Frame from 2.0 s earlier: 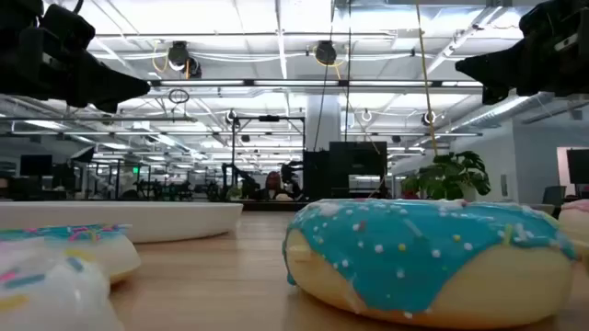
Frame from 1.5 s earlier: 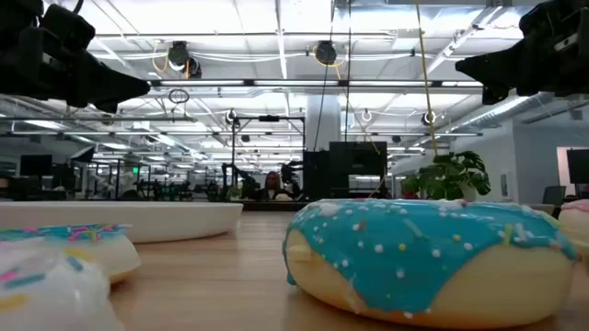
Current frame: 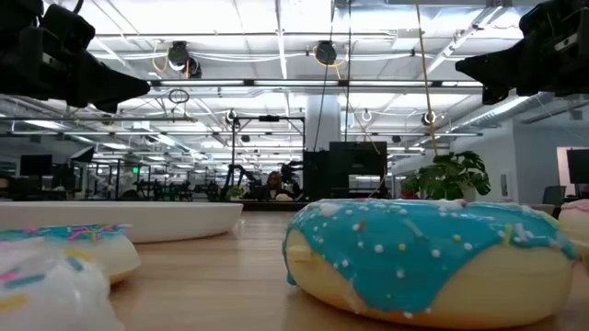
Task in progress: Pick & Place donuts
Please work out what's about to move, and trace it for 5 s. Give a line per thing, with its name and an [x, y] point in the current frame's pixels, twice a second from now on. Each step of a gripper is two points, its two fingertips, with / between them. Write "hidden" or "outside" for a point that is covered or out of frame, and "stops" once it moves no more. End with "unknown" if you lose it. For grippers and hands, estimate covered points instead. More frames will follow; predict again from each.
robot's right gripper: [460, 93]/[460, 93] [460, 93]/[460, 93] [460, 93]/[460, 93] [460, 93]/[460, 93] [460, 93]/[460, 93] [460, 93]/[460, 93] [460, 93]/[460, 93] [460, 93]/[460, 93] [460, 93]/[460, 93] [460, 102]/[460, 102] [460, 66]/[460, 66]

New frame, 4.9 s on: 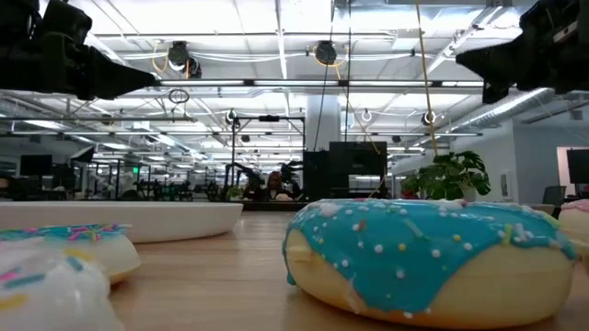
pink frosted donut: [582, 223] [582, 223] [582, 223] [582, 223] [582, 223] [582, 223] [582, 223] [582, 223] [582, 223] [582, 223] [542, 185]
robot's left gripper: [157, 79]/[156, 78] [157, 67]/[157, 65] [157, 84]/[156, 82] [158, 82]/[157, 80] [159, 83]/[158, 81] [159, 84]/[158, 82] [159, 82]/[158, 81] [159, 82]/[158, 81] [158, 88]/[158, 86] stops
robot's right gripper: [459, 81]/[459, 81] outside outside [514, 44]/[513, 45] outside/[548, 77] outside outside outside outside outside outside

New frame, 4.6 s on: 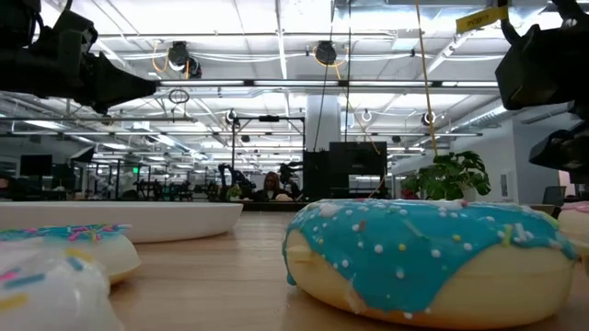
pink frosted donut: [582, 223] [532, 175] [482, 128] [441, 97] [432, 137] [423, 177] [416, 209] stops
robot's left gripper: [158, 89]/[158, 87] [158, 89]/[158, 87] [158, 89]/[158, 87] [159, 85]/[158, 83] [159, 86]/[158, 84] [159, 86]/[158, 84] [159, 86]/[158, 85] [159, 88]/[158, 87] [158, 91]/[158, 90] [159, 86]/[158, 85] [158, 74]/[158, 73]
robot's right gripper: outside outside [538, 74]/[535, 77] [422, 122]/[422, 124] [417, 199]/[417, 200] [417, 212]/[415, 213] [408, 191]/[405, 194] [410, 79]/[409, 83] [443, 56]/[443, 56] [476, 63]/[476, 63] [484, 61]/[484, 61]

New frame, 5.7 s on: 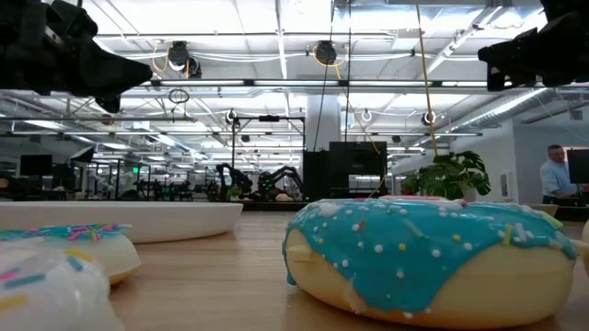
chocolate frosted donut: [587, 248] [587, 248] [587, 248] [587, 248] [587, 248] [587, 248] [587, 248] [587, 248] [587, 248] [586, 246] [568, 55]
blue frosted donut with round sprinkles: [429, 262] [429, 262] [429, 262] [429, 262] [429, 262] [429, 262] [429, 262] [429, 262] [429, 262] [427, 261] [405, 257]
robot's left gripper: [154, 72]/[152, 69] [158, 78]/[157, 75] [160, 79]/[159, 76] [160, 78]/[159, 76] [159, 79]/[158, 76] [157, 84]/[156, 82] stops
robot's right gripper: [484, 59]/[484, 59] [492, 44]/[492, 44] [489, 43]/[489, 43] outside outside outside outside/[585, 44] outside/[552, 149] outside/[551, 284] outside [565, 27]/[561, 30]

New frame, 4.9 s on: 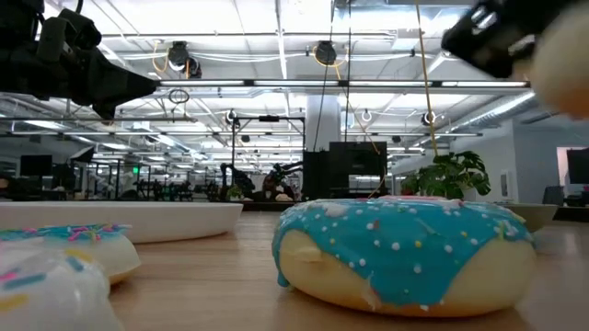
chocolate frosted donut: [582, 63] [514, 25] [513, 4] [523, 1] [489, 117] [489, 169] [501, 196] [515, 197] stops
robot's right gripper: outside [479, 42]/[478, 43] [487, 26]/[485, 27] [495, 23]/[493, 24] [468, 141]/[468, 141] [499, 215]/[498, 215] [493, 216]/[490, 216] [491, 208]/[480, 213] [451, 103]/[438, 126] outside outside

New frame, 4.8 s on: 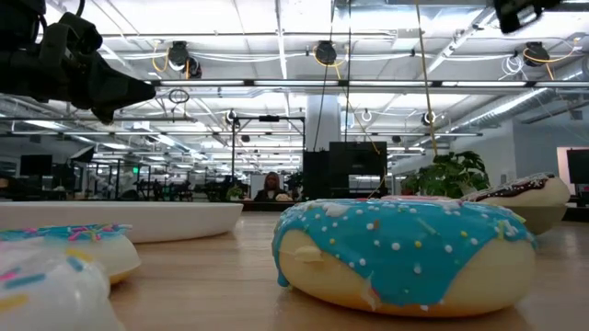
blue frosted donut with round sprinkles: [405, 257] [405, 257] [405, 257] [405, 257] [405, 257] [405, 257] [405, 257] [405, 257] [403, 244] [387, 186] [378, 151]
robot's right gripper: outside [548, 9]/[548, 9] [500, 36]/[500, 36] outside outside [299, 124]/[299, 124] [324, 125]/[299, 138] [329, 187]/[295, 187] [359, 291]/[325, 268] [339, 283]/[328, 275] [372, 22]/[371, 24]

